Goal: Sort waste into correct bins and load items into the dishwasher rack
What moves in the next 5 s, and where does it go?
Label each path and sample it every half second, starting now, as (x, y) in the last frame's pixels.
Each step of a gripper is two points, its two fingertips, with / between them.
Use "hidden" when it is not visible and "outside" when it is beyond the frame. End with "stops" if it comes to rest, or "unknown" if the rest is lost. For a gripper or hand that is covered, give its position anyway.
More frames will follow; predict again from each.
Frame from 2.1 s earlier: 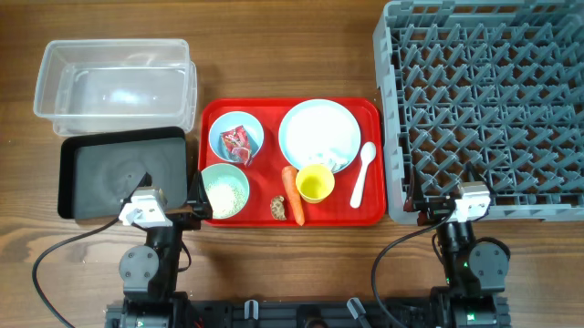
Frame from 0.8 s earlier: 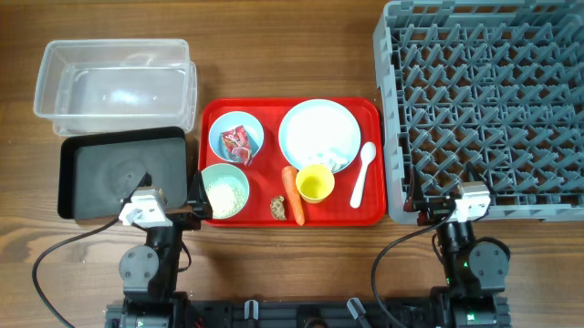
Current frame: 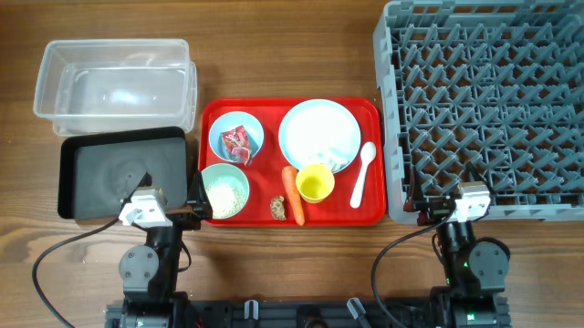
robot's left gripper: (150, 175)/(196, 172) (150, 175)/(196, 172) (150, 175)/(196, 172) (150, 175)/(196, 172) (155, 179)/(198, 171) (149, 175)/(196, 162) (165, 142)/(210, 131) (229, 150)/(267, 152) (246, 156)/(254, 157) (239, 141)/(239, 141) (158, 69)/(158, 69)
robot's right gripper: (414, 168)/(465, 163) (414, 168)/(465, 163) (414, 168)/(465, 163) (414, 167)/(464, 163) (418, 156)/(469, 153) (407, 145)/(455, 145) (404, 143)/(450, 145) stops

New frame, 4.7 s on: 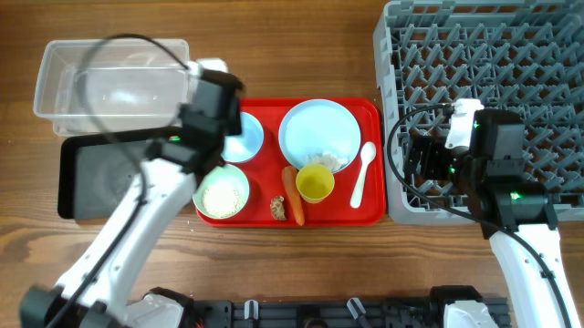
yellow cup: (315, 183) (315, 183) (315, 183) (315, 183) (315, 183) (315, 182) (313, 175) (317, 119) (325, 123) (332, 125) (340, 128)
robot's left gripper: (215, 103)/(215, 103) (137, 63)/(138, 63) (139, 72)/(166, 63) (266, 98)/(293, 102) (276, 168)/(302, 169) (291, 182)/(304, 183) (297, 173)/(298, 173) (300, 122)/(300, 122) (310, 126)/(310, 126) (327, 131)/(327, 131) (326, 130)/(327, 130)
robot's right gripper: (404, 143)/(450, 144) (404, 143)/(450, 144) (404, 143)/(450, 144) (404, 143)/(450, 144) (404, 143)/(450, 144) (404, 143)/(450, 144) (407, 141)/(454, 145) (354, 143)/(378, 119) (349, 151)/(355, 117) (349, 149)/(355, 116) (350, 145)/(353, 122)

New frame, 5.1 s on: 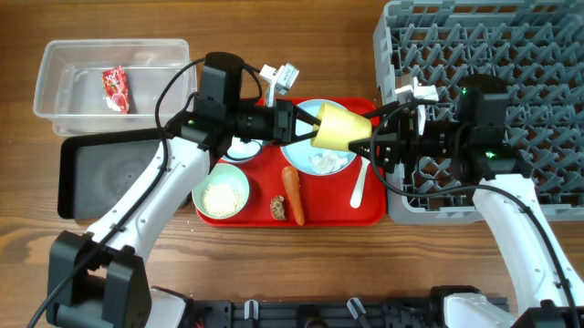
yellow cup: (341, 128) (343, 119) (391, 103) (503, 115) (569, 158) (552, 156) (551, 156) (550, 156) hidden hidden hidden
crumpled white tissue: (327, 162) (327, 162) (327, 162) (327, 162) (327, 162) (327, 162) (327, 162) (327, 162) (327, 162) (324, 159) (291, 133)
robot's left gripper: (326, 130)/(327, 129) (313, 133)/(321, 131) (279, 143)/(293, 140) (264, 138)/(280, 135) (264, 138)/(279, 135) (264, 138)/(279, 135) (262, 137)/(282, 134) (286, 118)/(310, 121) (310, 149)/(333, 155) (320, 160)/(330, 163) (300, 128)/(300, 128)
robot's right gripper: (350, 144)/(353, 123) (351, 130)/(362, 116) (395, 110)/(420, 109) (503, 118)/(533, 133) (571, 149)/outside (559, 142)/(578, 167) (547, 126)/(571, 161) (465, 113)/(496, 134) (442, 115)/(478, 131) stops

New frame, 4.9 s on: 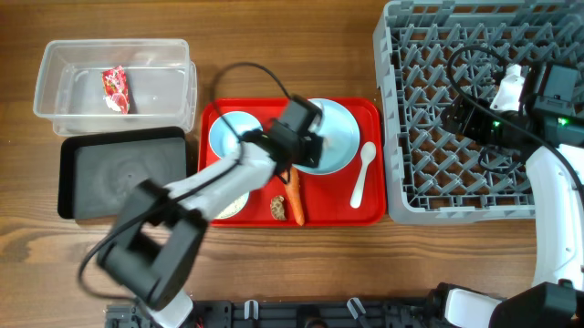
crumpled white tissue: (316, 147) (194, 81) (151, 105) stops
light blue plate: (319, 137) (319, 137) (319, 137) (319, 137) (319, 137) (318, 137) (318, 137) (310, 136) (343, 68) (476, 16) (508, 30)
robot's left gripper: (313, 146)/(313, 146) (187, 73)/(188, 72) (129, 88)/(142, 81) (143, 135)/(165, 124) (161, 161)/(188, 149) stops
robot's right gripper: (442, 115)/(479, 131) (442, 115)/(479, 131) (442, 115)/(479, 131) (435, 111)/(470, 124) (349, 112)/(385, 105) (342, 139)/(368, 136) (348, 140)/(357, 140) (349, 132)/(350, 132) (395, 66)/(396, 66) (547, 18)/(547, 18) outside

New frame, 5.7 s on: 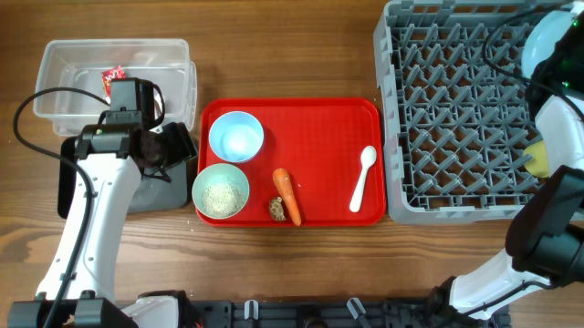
light blue plate: (553, 49) (570, 42) (558, 47) hidden hidden (530, 64) stops
robot's right gripper: outside outside (563, 48)/(582, 46) (495, 58)/(536, 54) (477, 52)/(526, 45) (354, 129)/(387, 121) (336, 151)/(371, 153) (344, 163)/(376, 166) (341, 155)/(373, 158) (331, 156)/(364, 152) (339, 159)/(370, 153)

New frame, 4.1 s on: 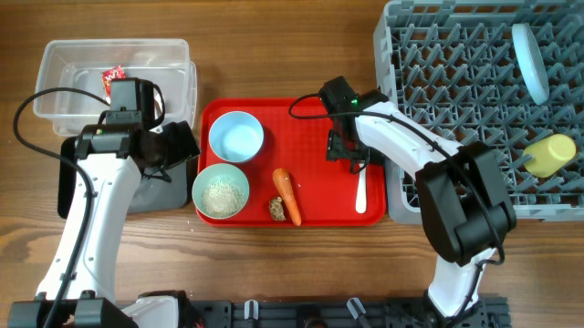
white plastic spoon: (361, 179) (361, 179) (360, 179) (360, 179) (360, 179) (360, 179) (359, 179) (362, 175) (379, 149) (411, 143) (411, 152)
robot's right gripper: (342, 155)/(374, 158) (330, 157)/(363, 153) (341, 157)/(371, 152) (335, 160)/(364, 154) (335, 161)/(362, 156) (342, 159)/(359, 156) (344, 159)/(357, 156) (344, 154)/(358, 152) (376, 113)/(392, 112) (411, 108)/(427, 109) (396, 119)/(421, 120)

